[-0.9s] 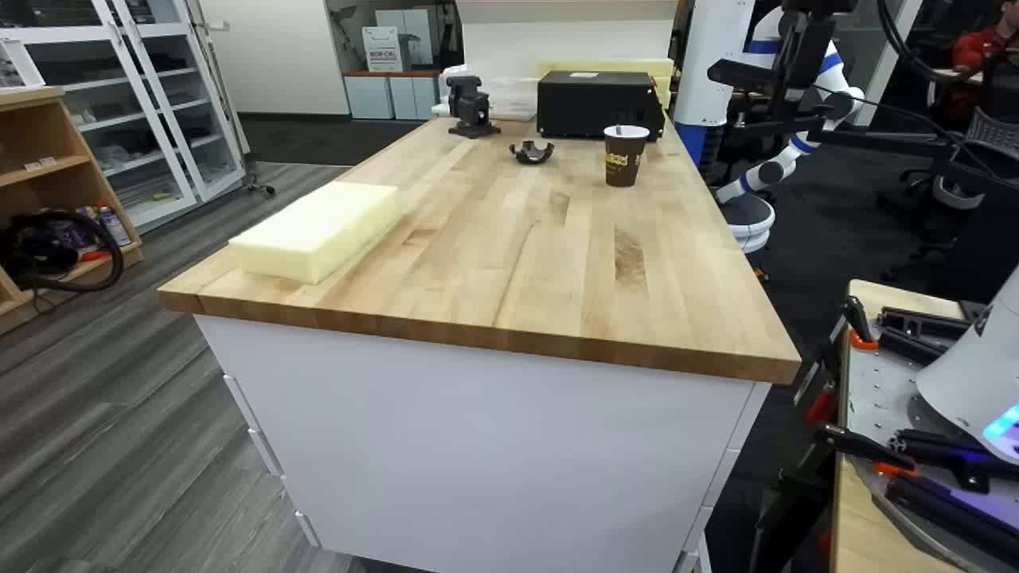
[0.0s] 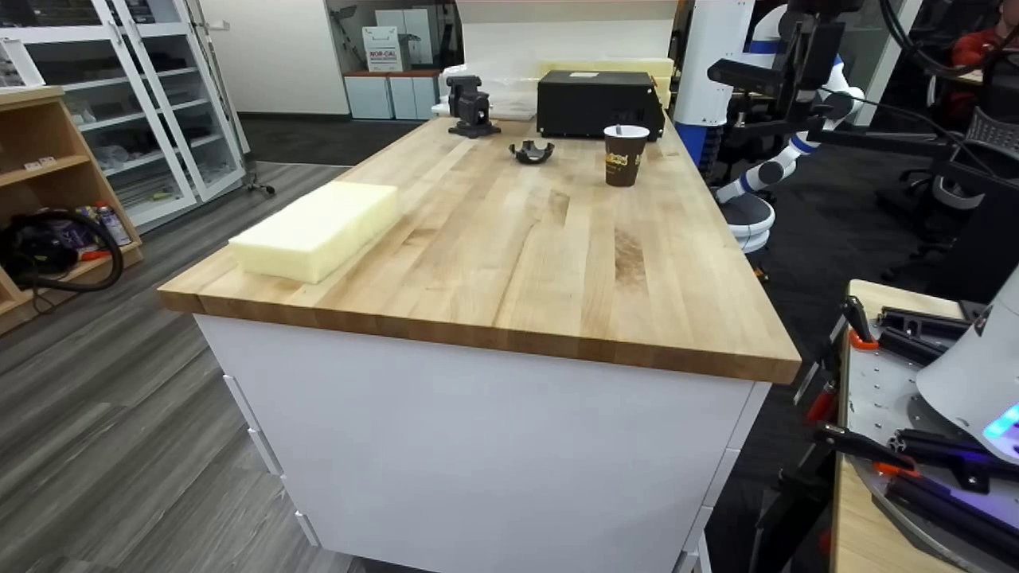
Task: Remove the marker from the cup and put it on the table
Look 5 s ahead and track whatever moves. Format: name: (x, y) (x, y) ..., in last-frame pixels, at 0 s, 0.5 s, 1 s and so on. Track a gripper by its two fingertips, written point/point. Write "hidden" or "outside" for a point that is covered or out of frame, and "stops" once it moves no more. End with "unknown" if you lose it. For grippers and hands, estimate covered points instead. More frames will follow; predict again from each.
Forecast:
gripper: (783, 110)/(794, 122) (819, 58)/(843, 73) (740, 26)/(755, 44) (675, 44)/(696, 57) (655, 75)/(680, 88) (655, 94)/(684, 107) (646, 96)/(676, 110) (643, 94)/(670, 108) (619, 100)/(644, 114) (609, 113)/(622, 121) (606, 109)/(628, 122)

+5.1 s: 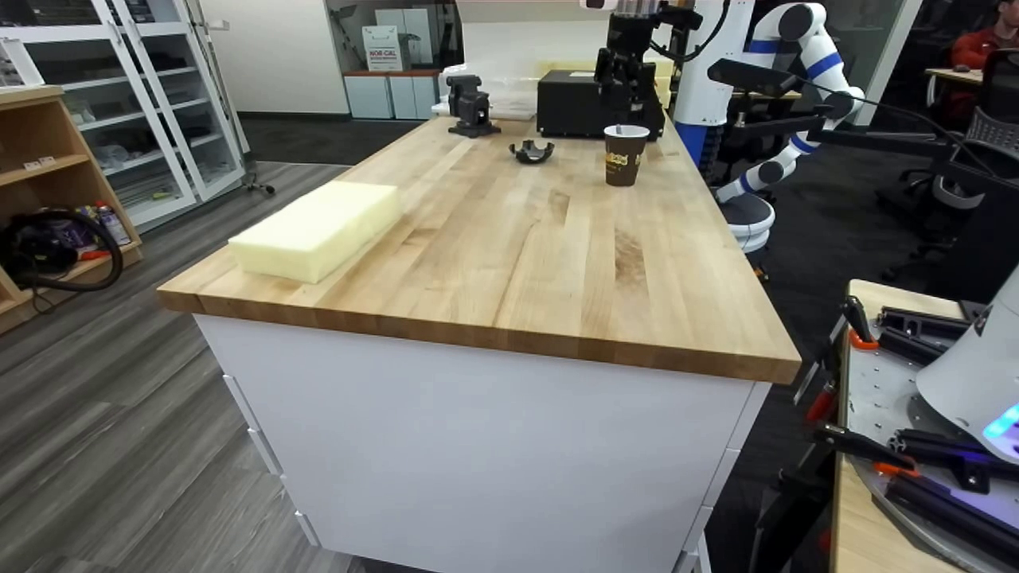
marker with black cap: (623, 151) (623, 151) (623, 151) (624, 150) (625, 150) (627, 150) (633, 139) (634, 110) (620, 81) (600, 97) (568, 148)
gripper: (605, 109)/(629, 123) (605, 119)/(629, 132) (611, 131)/(623, 137) (613, 130)/(617, 132) (613, 130)/(617, 131) (616, 126)/(619, 128) (621, 117)/(625, 118) (622, 91)/(626, 92) (613, 50)/(618, 52) (587, 70)/(593, 72) (554, 128)/(561, 130)

